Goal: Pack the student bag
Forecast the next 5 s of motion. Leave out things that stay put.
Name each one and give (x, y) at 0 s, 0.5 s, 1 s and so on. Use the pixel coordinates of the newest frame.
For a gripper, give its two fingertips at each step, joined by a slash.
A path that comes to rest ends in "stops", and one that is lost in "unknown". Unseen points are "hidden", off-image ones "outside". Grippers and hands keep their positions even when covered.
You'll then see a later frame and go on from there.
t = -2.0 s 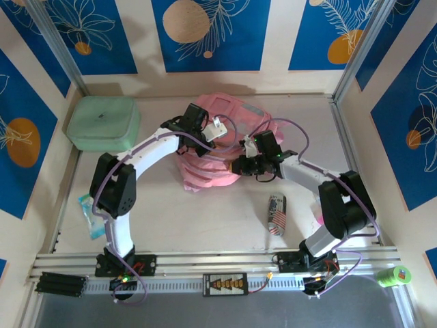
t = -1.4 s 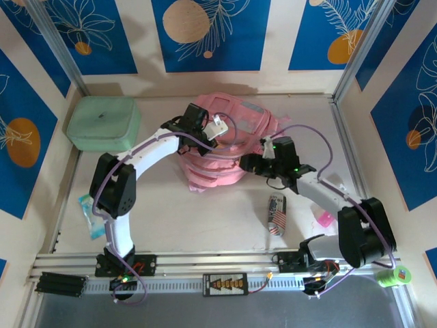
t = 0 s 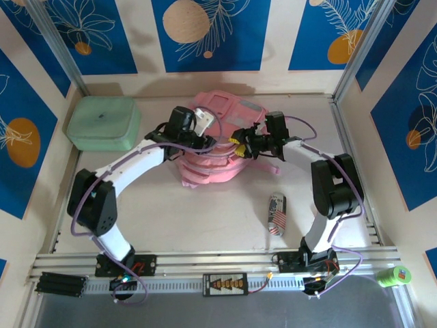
robot's left gripper: (203, 134)/(213, 142) (212, 154)/(223, 155) (219, 161)/(229, 161) (218, 161)/(226, 161) (220, 161)/(222, 161) (218, 162)/(218, 162) (205, 159)/(205, 159) (211, 161)/(221, 160) (216, 166)/(228, 166) (217, 156)/(228, 155) (217, 157)/(221, 157)

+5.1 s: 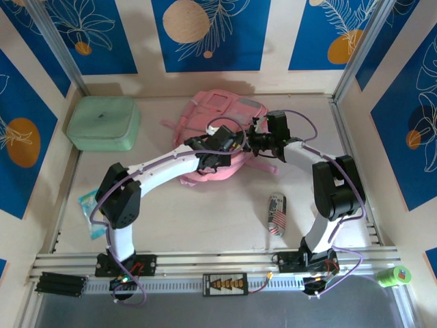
pink backpack: (218, 134) (220, 135) (222, 135) (222, 135) (224, 135) (226, 136) (230, 137) (233, 139) (235, 140) stops
robot's left gripper: (217, 157)/(221, 157) (213, 160)/(214, 160) (203, 162)/(212, 162) (202, 162)/(209, 162) (209, 163)/(210, 163) (208, 160)/(208, 160) (203, 159)/(203, 159) (217, 158)/(217, 158) (225, 160)/(225, 160) (231, 160)/(231, 160) (209, 160)/(209, 160)
robot's right gripper: (231, 140)/(232, 141) (234, 140)/(235, 141) (236, 141)/(236, 141) (237, 141)/(237, 141) (239, 141)/(239, 141) (243, 142)/(243, 142) (254, 138)/(255, 141) (256, 142)/(259, 152) (250, 143)/(254, 155) (239, 142)/(241, 149) (242, 146)/(243, 147)

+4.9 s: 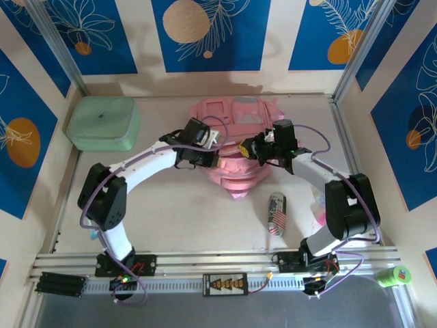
pink backpack: (236, 141) (238, 141) (230, 141) (223, 142) (217, 142) stops
red and white striped drink can: (277, 215) (277, 215) (277, 215) (277, 215) (277, 215) (276, 211) (275, 206) (275, 200) (277, 193) (278, 194) (280, 190)
robot's left gripper: (216, 161)/(216, 161) (202, 149)/(202, 149) (198, 141)/(198, 141) (170, 149)/(182, 154) (158, 130)/(182, 135) (158, 128)/(182, 132) (163, 129)/(186, 134) (166, 129)/(188, 134) (171, 130)/(192, 136) (183, 132)/(202, 138) (205, 137)/(221, 149)
robot's right gripper: (241, 146)/(241, 148) (249, 147)/(250, 148) (249, 142)/(249, 143) (229, 146)/(231, 149) (253, 149)/(273, 160) (265, 192)/(289, 201) (267, 205)/(280, 210) (275, 183)/(289, 190) (269, 185)/(287, 196) (270, 190)/(285, 199) (274, 183)/(286, 191)

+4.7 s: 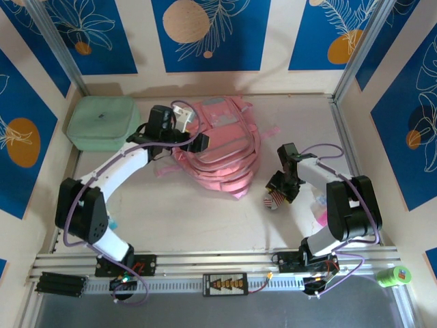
pink backpack: (217, 142) (217, 142) (219, 143) (222, 143) (225, 144) stops
red and white striped drink can: (279, 195) (281, 185) (276, 174) (263, 161) (250, 148) (242, 141) hidden hidden hidden hidden hidden
robot's left gripper: (189, 133)/(208, 140) (217, 143)/(229, 158) (221, 151)/(224, 156) (223, 141)/(223, 141) (225, 115)/(225, 115) (227, 109)/(227, 109) (229, 109)/(229, 109) (230, 112)/(230, 112) (229, 111)/(229, 111) (233, 120)/(233, 120) (217, 133)/(231, 138)
robot's right gripper: (273, 191)/(285, 198) (277, 174)/(287, 183) (277, 173)/(287, 183) (276, 169)/(286, 178) (261, 141)/(270, 150) (227, 130)/(235, 140) (229, 131)/(238, 140) (222, 134)/(225, 137) (214, 132)/(215, 134) (254, 134)/(257, 139) (278, 137)/(289, 152)

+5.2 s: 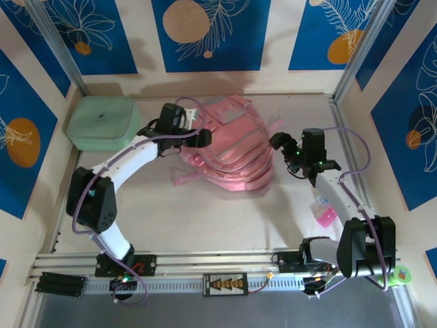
pink backpack: (227, 142) (227, 142) (226, 142) (224, 142) (219, 139) (218, 137) (221, 138) (225, 139) (227, 138) stops
robot's left gripper: (194, 137)/(210, 138) (187, 147)/(194, 143) (194, 148)/(198, 144) (197, 145)/(197, 145) (192, 147)/(192, 146) (193, 144)/(193, 144) (202, 147)/(203, 147) (208, 150)/(209, 150) (209, 149)/(209, 148) (209, 146)/(209, 146) (209, 145)/(210, 144)
robot's right gripper: (273, 141)/(286, 157) (256, 146)/(271, 160) (255, 148)/(269, 161) (249, 148)/(261, 157) (242, 134)/(252, 139) (250, 132)/(265, 138) (212, 161)/(222, 164) (213, 161)/(220, 162) (215, 160)/(222, 160) (217, 157)/(222, 156) (222, 155)/(224, 155)

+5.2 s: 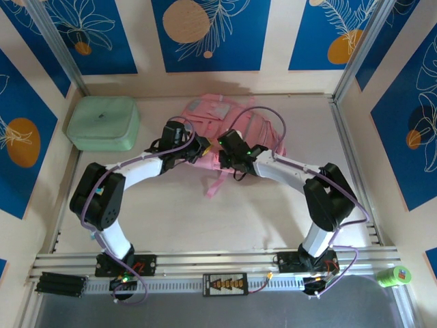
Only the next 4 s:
robot's left gripper: (209, 145)/(210, 145) (207, 144)/(208, 144) (207, 143)/(207, 143) (206, 140)/(206, 140) (205, 141)/(205, 140) (194, 149)/(204, 141) (207, 127)/(220, 139) (221, 134)/(224, 149) (224, 140)/(224, 148)
robot's right gripper: (228, 157)/(231, 157) (226, 161)/(234, 161) (227, 161)/(233, 161) (229, 154)/(232, 154) (247, 158)/(250, 158) (251, 151)/(264, 155) (260, 148)/(273, 157) (266, 150)/(278, 159) (268, 150)/(280, 160)

